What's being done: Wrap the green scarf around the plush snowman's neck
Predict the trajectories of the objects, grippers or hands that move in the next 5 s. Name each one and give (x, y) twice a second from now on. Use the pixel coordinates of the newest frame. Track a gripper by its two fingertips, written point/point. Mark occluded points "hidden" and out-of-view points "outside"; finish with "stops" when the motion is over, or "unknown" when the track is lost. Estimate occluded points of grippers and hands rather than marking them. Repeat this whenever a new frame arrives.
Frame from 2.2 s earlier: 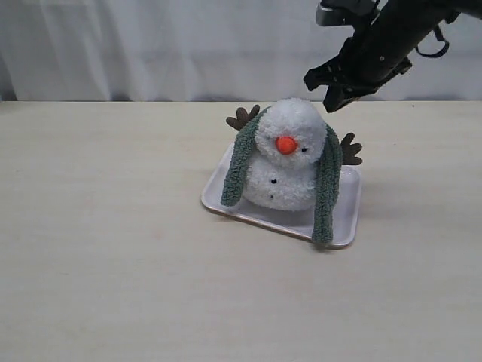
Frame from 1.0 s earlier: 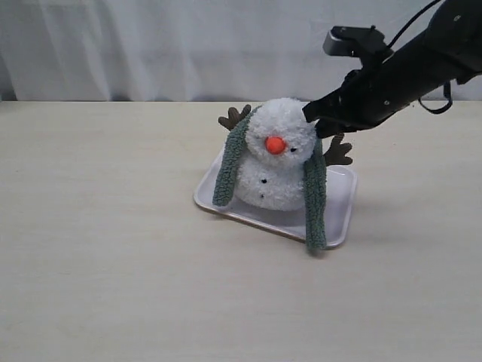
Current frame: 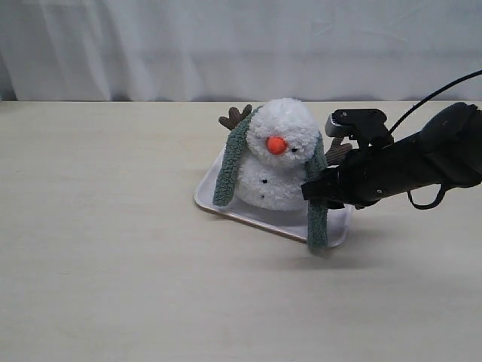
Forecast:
green scarf: (278, 176) (272, 171) (269, 170) (272, 174) (274, 175) (274, 175) (274, 175) (274, 175) (274, 175) (272, 175) (269, 176)
robot's right gripper: (307, 199)/(334, 195) (288, 175)/(291, 174) (261, 203)/(284, 206) (215, 199)/(234, 202) (197, 152)/(232, 147) (183, 160)/(218, 150) (190, 165)/(229, 151) (154, 223)/(186, 205) (167, 208)/(192, 195) (176, 206)/(199, 193) (178, 215)/(193, 205)

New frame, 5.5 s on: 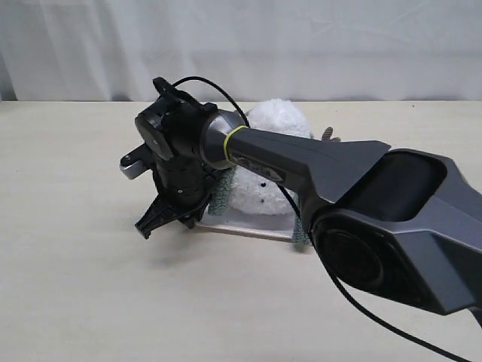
green scarf: (267, 176) (248, 190) (245, 192) (245, 192) (245, 192) (245, 192) (245, 192) (245, 192) (244, 192) (245, 192) (250, 200)
white plush snowman: (270, 158) (250, 171) (246, 173) (246, 173) (246, 173) (246, 173) (246, 173) (246, 173) (245, 173) (245, 173) (246, 178)
white rectangular tray: (270, 195) (251, 207) (245, 209) stops
robot's right gripper: (184, 231)/(190, 226) (159, 244)/(163, 241) (137, 243)/(160, 227) (129, 172)/(156, 155) (161, 142)/(193, 133) (152, 206)/(202, 199) (156, 249)/(201, 242) (162, 232)/(202, 227) (176, 233)/(204, 230) (174, 217)/(178, 216) (232, 256)/(235, 254)

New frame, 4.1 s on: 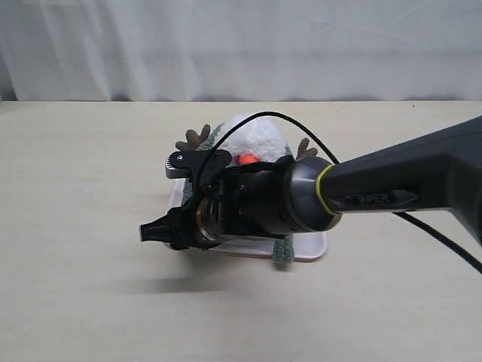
green scarf: (244, 192) (245, 192) (252, 202) (255, 205) stops
robot's right gripper: (173, 234)/(202, 230) (182, 212)/(185, 211) (243, 260)/(246, 258) (253, 286)/(256, 284) (244, 289)/(261, 275) (248, 279)/(288, 252) (260, 224)/(302, 208) (288, 240)/(326, 230) (279, 235)/(315, 227) (270, 226)/(276, 225) (288, 231)/(291, 230)

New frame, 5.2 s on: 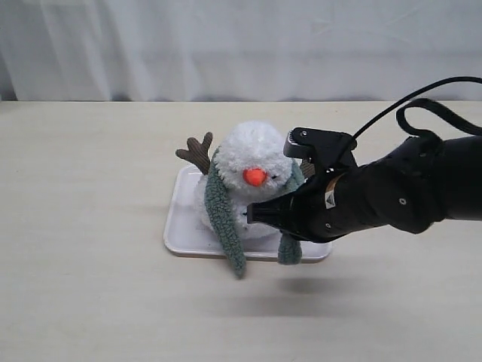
robot's right gripper: (281, 227)/(284, 227) (263, 233)/(266, 234) (248, 242)/(260, 244) (228, 274)/(269, 272) (202, 271)/(243, 262) (205, 267)/(243, 257) (223, 266)/(226, 264) (224, 274)/(226, 272) (204, 274)/(237, 260) (181, 264)/(213, 252) (193, 260)/(225, 248)

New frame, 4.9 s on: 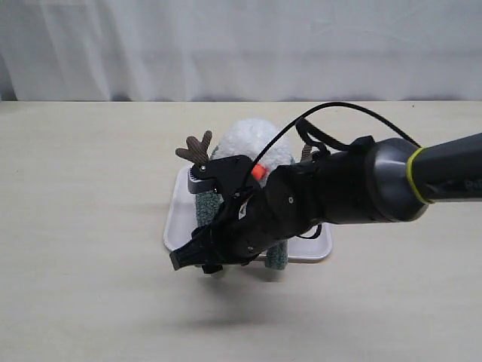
green scarf: (246, 206) (247, 207) (248, 208) (252, 207) (260, 205) stops
robot's right gripper: (190, 266)/(222, 253) (191, 259)/(226, 248) (206, 262)/(216, 259) (221, 260)/(224, 258) (273, 251)/(276, 249) (274, 260)/(290, 249) (261, 268)/(302, 246) (234, 266)/(277, 248) (256, 256)/(299, 233) (284, 251)/(327, 233) (288, 253)/(323, 236)

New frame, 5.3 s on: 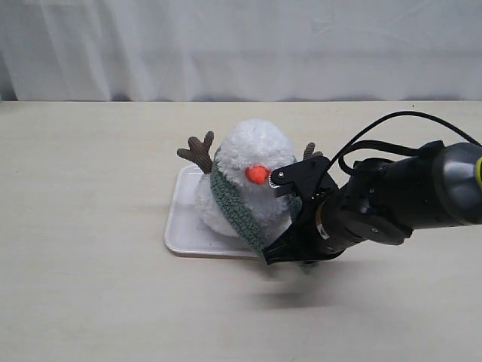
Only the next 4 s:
green scarf: (262, 206) (260, 205) (256, 206) stops
robot's right gripper: (294, 250)/(305, 245) (297, 244)/(300, 243) (267, 249)/(270, 248) (253, 254)/(256, 254) (235, 246)/(266, 243) (230, 292)/(269, 284) (241, 341)/(281, 324) (251, 250)/(255, 248) (348, 165)/(351, 163)

